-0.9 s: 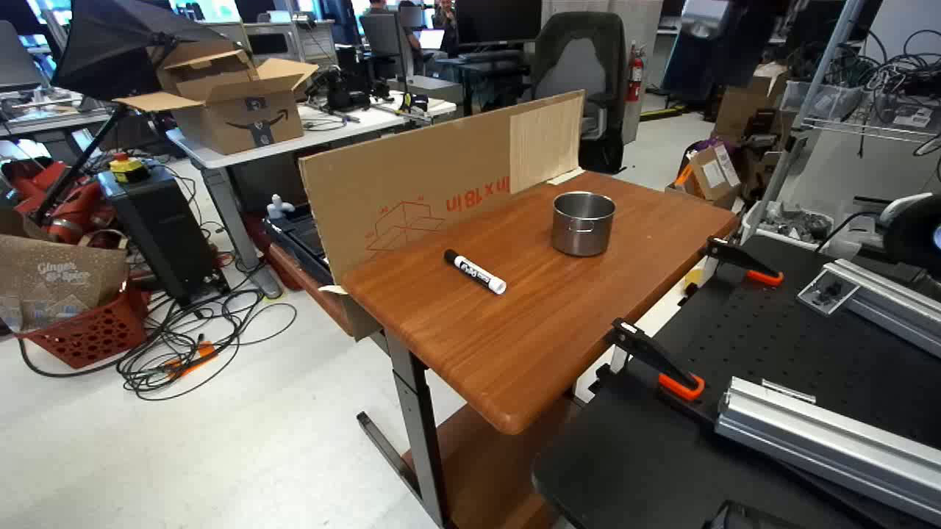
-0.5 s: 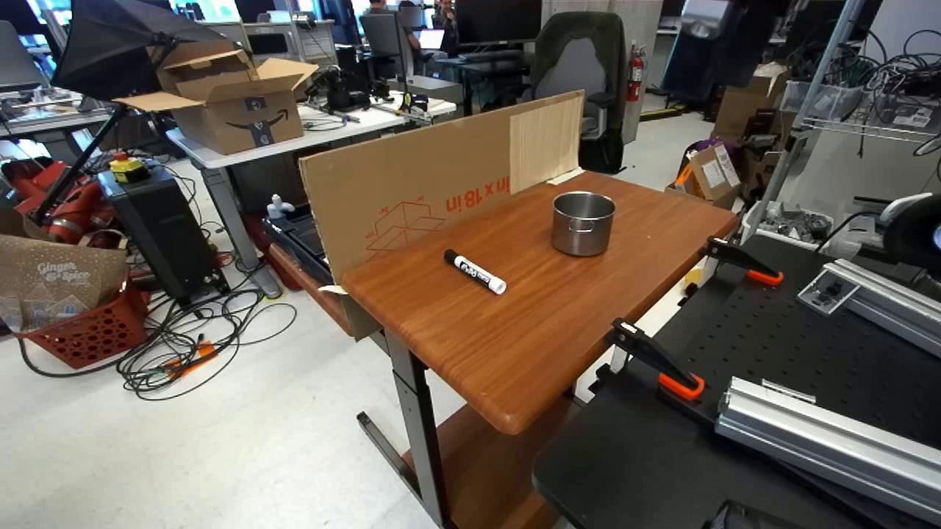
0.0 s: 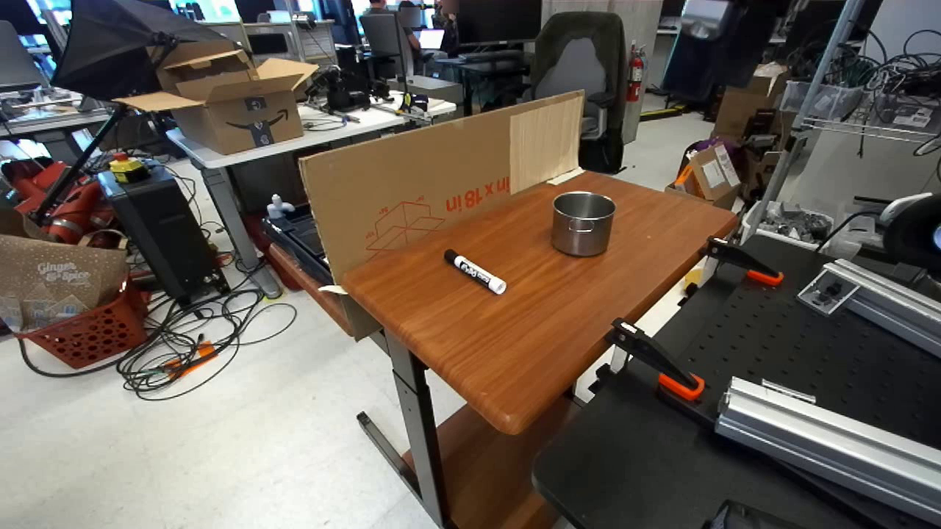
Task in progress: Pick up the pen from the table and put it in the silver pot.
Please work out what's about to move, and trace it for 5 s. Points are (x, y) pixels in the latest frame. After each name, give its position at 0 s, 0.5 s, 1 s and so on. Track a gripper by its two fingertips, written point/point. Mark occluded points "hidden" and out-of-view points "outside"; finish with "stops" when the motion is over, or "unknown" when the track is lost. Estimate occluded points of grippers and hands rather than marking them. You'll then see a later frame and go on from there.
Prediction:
white marker pen with black cap: (475, 272) (475, 272) (475, 272) (475, 272) (475, 272) (475, 272) (475, 272) (476, 273) (455, 267) (466, 228) (491, 179)
gripper: (734, 77)/(696, 85) (692, 103)/(644, 118) (619, 145)/(568, 164) (542, 188)/(491, 207) (523, 219)/(476, 237) (509, 239)/(464, 259) (494, 248)/(449, 268) (469, 261)/(448, 270) (445, 257)/(435, 261) (418, 204)/(407, 209) (452, 123)/(441, 129)

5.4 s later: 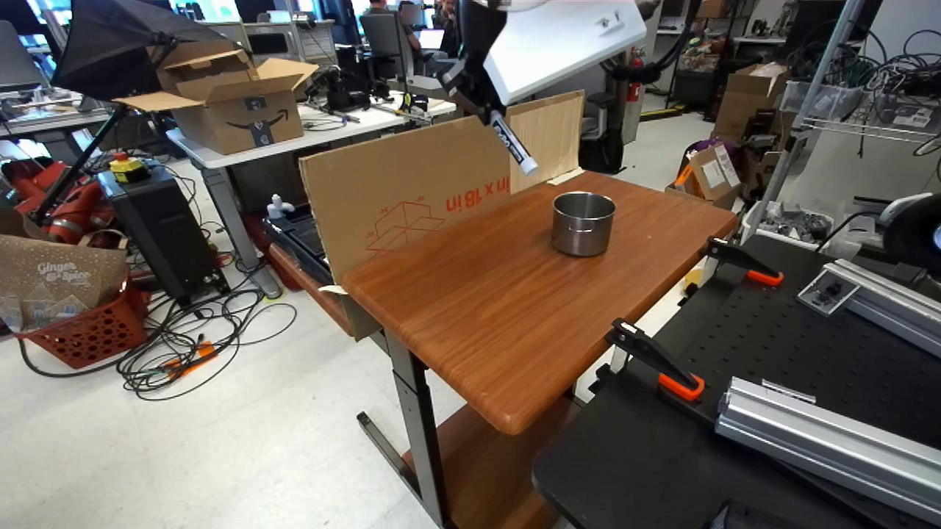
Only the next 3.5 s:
white marker pen with black cap: (510, 140) (558, 150) (595, 153) (602, 146) (588, 163) (571, 191) (576, 213) (574, 213)
gripper: (496, 110)/(484, 116) (560, 130)/(548, 136) (585, 122)/(573, 127) (595, 116)/(583, 121) (578, 133)/(567, 137) (558, 167)/(548, 171) (561, 173)/(536, 183) (572, 165)/(521, 184)

